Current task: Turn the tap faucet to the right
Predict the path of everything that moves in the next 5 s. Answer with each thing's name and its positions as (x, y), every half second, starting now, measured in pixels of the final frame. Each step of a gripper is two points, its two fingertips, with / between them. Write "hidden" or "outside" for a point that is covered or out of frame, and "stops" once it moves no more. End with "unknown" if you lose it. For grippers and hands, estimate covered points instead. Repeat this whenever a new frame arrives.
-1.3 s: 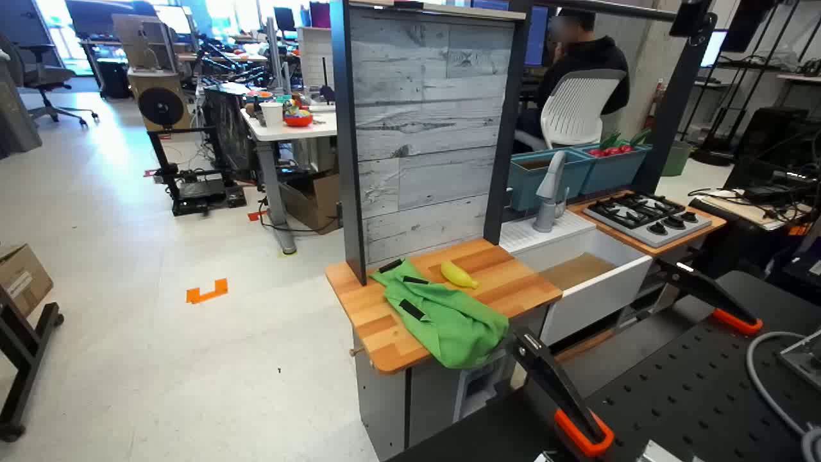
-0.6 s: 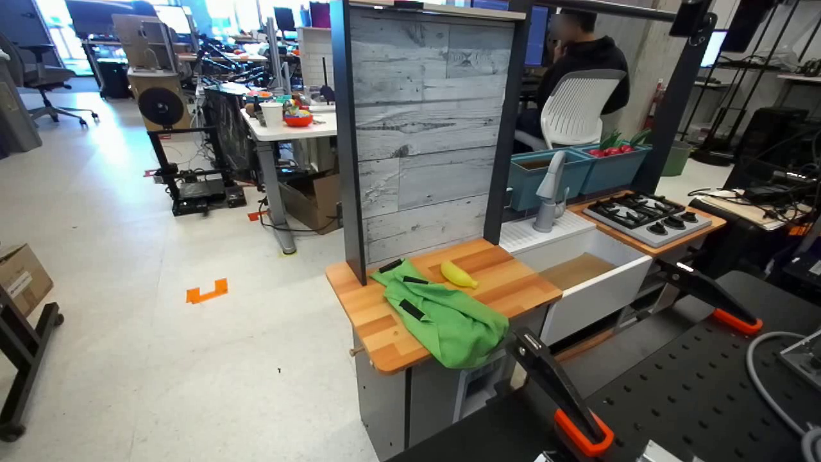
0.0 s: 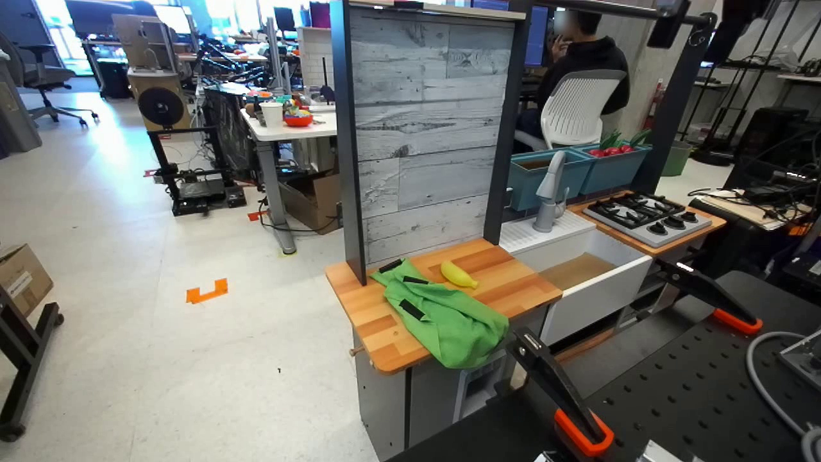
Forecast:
gripper: (711, 62)/(660, 47) (647, 91)/(592, 77) (637, 114)/(586, 103) (629, 133)/(582, 124) (601, 140)/(557, 128) (576, 147)/(535, 133) (575, 160)/(537, 146) (573, 174)/(544, 166) (562, 174)/(552, 171) (565, 174)/(555, 172) (574, 173)/(564, 172)

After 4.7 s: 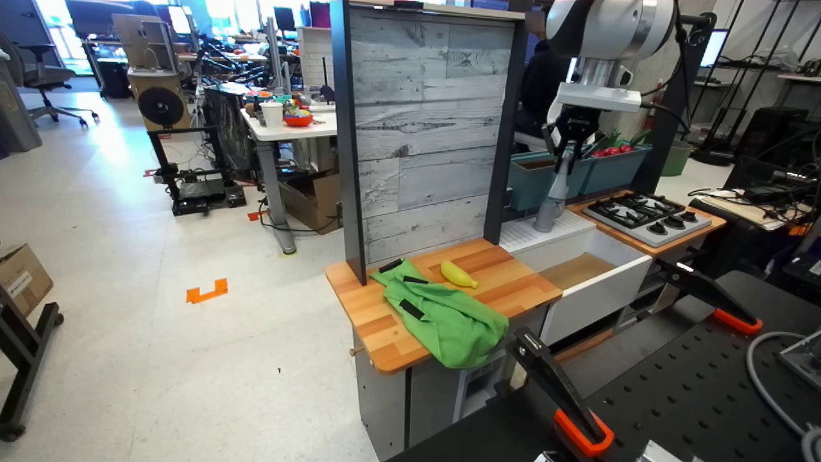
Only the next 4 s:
gripper: (568, 174)/(557, 172) (576, 173)/(566, 172) (578, 173)/(569, 172) (584, 174)/(569, 172) (601, 174)/(568, 173) (600, 175)/(565, 173) (589, 177)/(554, 171) (574, 180)/(541, 171) (578, 175)/(545, 167)

